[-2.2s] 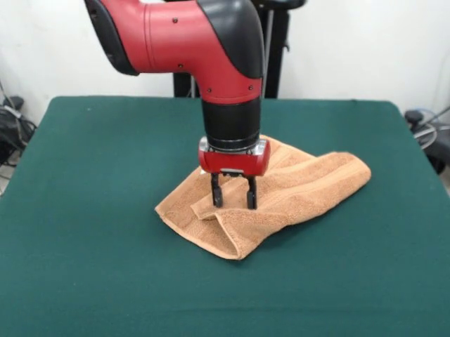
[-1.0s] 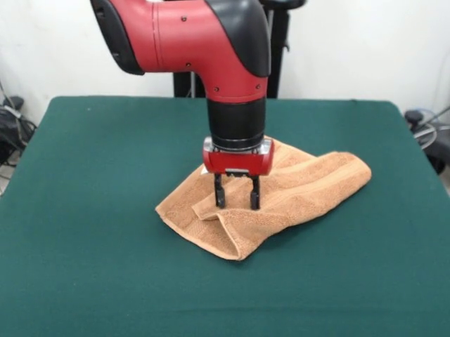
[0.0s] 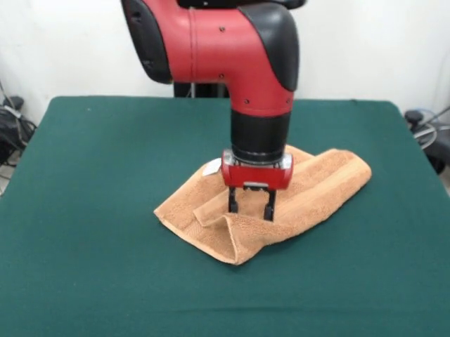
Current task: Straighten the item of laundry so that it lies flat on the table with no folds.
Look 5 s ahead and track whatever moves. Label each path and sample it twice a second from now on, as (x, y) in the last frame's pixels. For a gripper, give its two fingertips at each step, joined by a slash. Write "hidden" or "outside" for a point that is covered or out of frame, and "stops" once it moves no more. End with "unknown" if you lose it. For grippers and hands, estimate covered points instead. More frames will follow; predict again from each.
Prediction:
orange towel: (259, 198) (259, 203) (258, 201) (257, 202) (247, 199) (239, 197) (243, 202) (251, 207) (257, 209) (257, 214) (258, 217)
gripper: (267, 223)/(241, 222) (261, 233)/(243, 232) (253, 234)/(250, 234) (252, 229)/(250, 229) (249, 195)/(249, 195) (239, 187)/(239, 187) (244, 196)/(244, 196) (291, 238)/(291, 238) (320, 247)/(320, 247) (321, 260)/(321, 260) (317, 258)/(317, 258)

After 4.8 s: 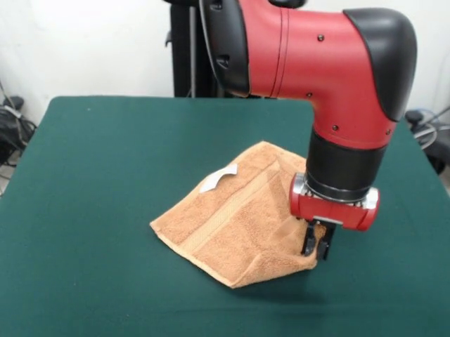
orange towel: (257, 216) (260, 222) (265, 237) (273, 260) (274, 266) stops
gripper: (317, 260)/(317, 260) (322, 262)/(322, 262) (335, 261)/(335, 261) (333, 266)/(324, 264) (354, 275)/(313, 267) (354, 274)/(314, 265) (345, 242)/(307, 235) (300, 231)/(264, 224) (241, 240)/(208, 232) (228, 245)/(198, 237) (231, 247)/(201, 240)

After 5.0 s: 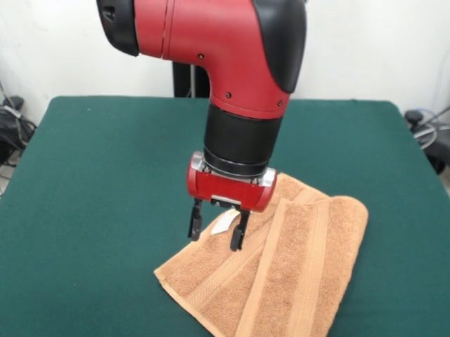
orange towel: (274, 266) (274, 266) (274, 266) (274, 266) (271, 267) (271, 267) (271, 258) (230, 232) (211, 213) (212, 204) (211, 210)
gripper: (231, 247)/(201, 240) (239, 262)/(209, 256) (227, 273)/(199, 269) (227, 275)/(199, 271) (211, 277)/(210, 277) (212, 278)/(212, 278) (212, 257)/(212, 257) (186, 194)/(186, 194) (179, 162)/(179, 162) (200, 133)/(200, 133) (202, 111)/(202, 111)

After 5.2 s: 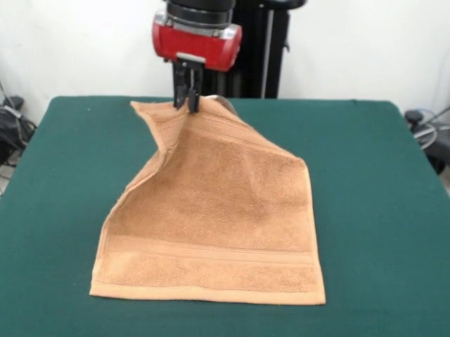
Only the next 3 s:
orange towel: (209, 216) (207, 221) (209, 225) stops
gripper: (183, 114)/(183, 114) (172, 140)/(172, 140) (189, 153)/(164, 151) (198, 152)/(173, 150) (199, 140)/(174, 138) (196, 122)/(169, 120) (186, 97)/(158, 93)

